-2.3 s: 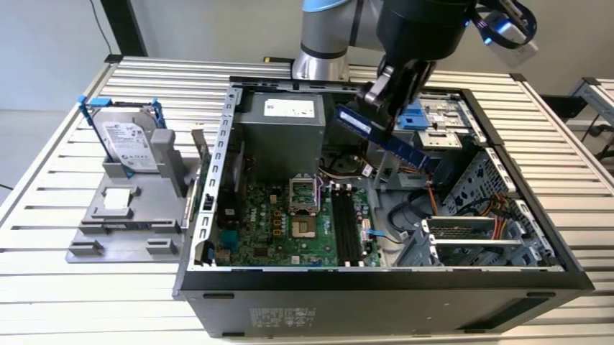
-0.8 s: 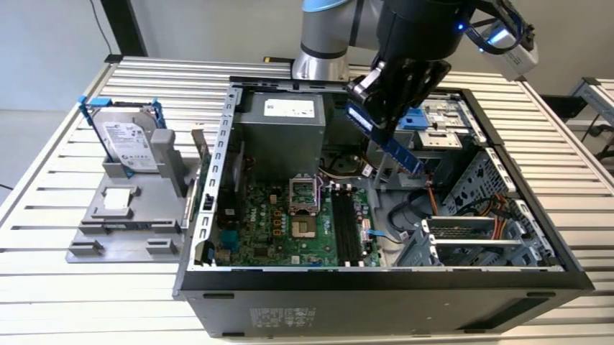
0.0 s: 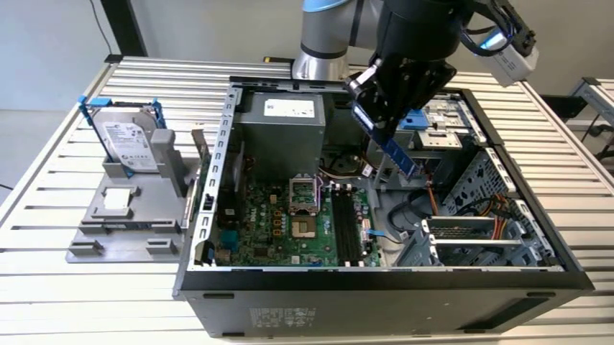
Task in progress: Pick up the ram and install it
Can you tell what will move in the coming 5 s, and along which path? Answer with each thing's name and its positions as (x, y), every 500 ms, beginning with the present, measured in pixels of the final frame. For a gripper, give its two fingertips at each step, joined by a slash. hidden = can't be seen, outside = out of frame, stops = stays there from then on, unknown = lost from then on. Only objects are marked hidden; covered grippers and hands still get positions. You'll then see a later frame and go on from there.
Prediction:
blue RAM stick: (385, 140) (384, 140) (384, 142) (385, 143) (386, 145) (387, 147) (387, 149) (388, 151) (388, 155) stops
gripper: (382, 137)/(382, 137) (382, 137)/(382, 137) (382, 138)/(382, 138) (383, 138)/(383, 138) (383, 138)/(383, 138) (383, 138)/(383, 138) (384, 139)/(384, 139) (387, 142)/(387, 142) (388, 146)/(388, 146) stops

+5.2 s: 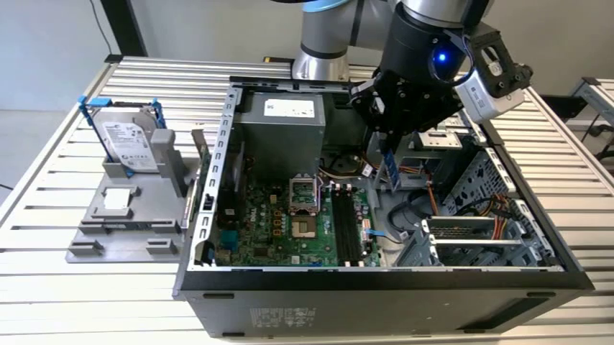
blue RAM stick: (388, 159) (387, 159) (387, 161) (386, 166) (384, 172) (382, 176) (379, 182) (376, 186) (373, 190) (371, 194) (369, 198)
gripper: (387, 149)/(387, 149) (387, 149)/(387, 149) (387, 150)/(387, 150) (385, 155)/(385, 155) (383, 159)/(383, 159) (381, 164)/(381, 164) (378, 168)/(378, 168) (376, 172)/(376, 172) (374, 176)/(374, 176) (371, 180)/(371, 180) (370, 184)/(370, 184)

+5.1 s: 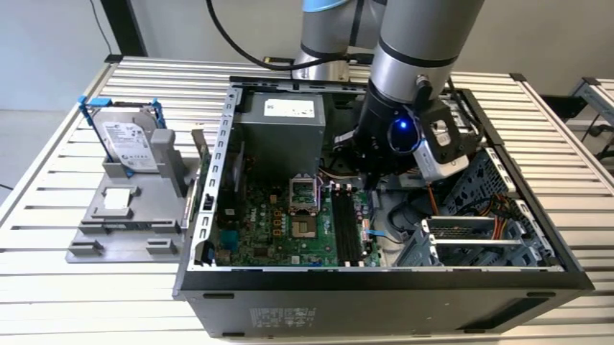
blue RAM stick: (368, 198) (368, 204) (367, 208) (366, 211) (363, 215) (362, 218) (361, 219) stops
gripper: (369, 185)/(369, 185) (369, 191)/(369, 191) (368, 198)/(368, 198) (366, 202)/(366, 202) (364, 206)/(364, 206) (362, 209)/(362, 209) (361, 211)/(361, 211) (360, 214)/(360, 214) stops

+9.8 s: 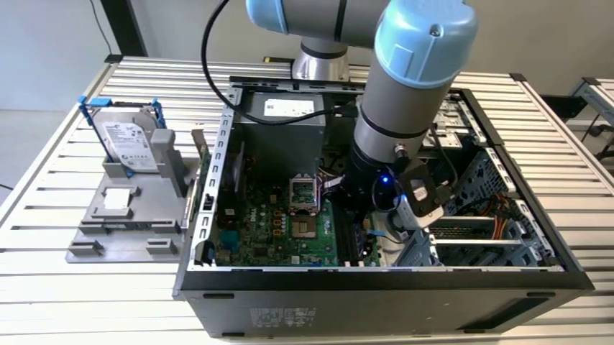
gripper: (357, 219)/(357, 219) (357, 220)/(357, 220) (356, 221)/(356, 221) (385, 216)/(332, 215) (389, 208)/(334, 207) (390, 205)/(335, 203) (361, 209)/(361, 209) stops

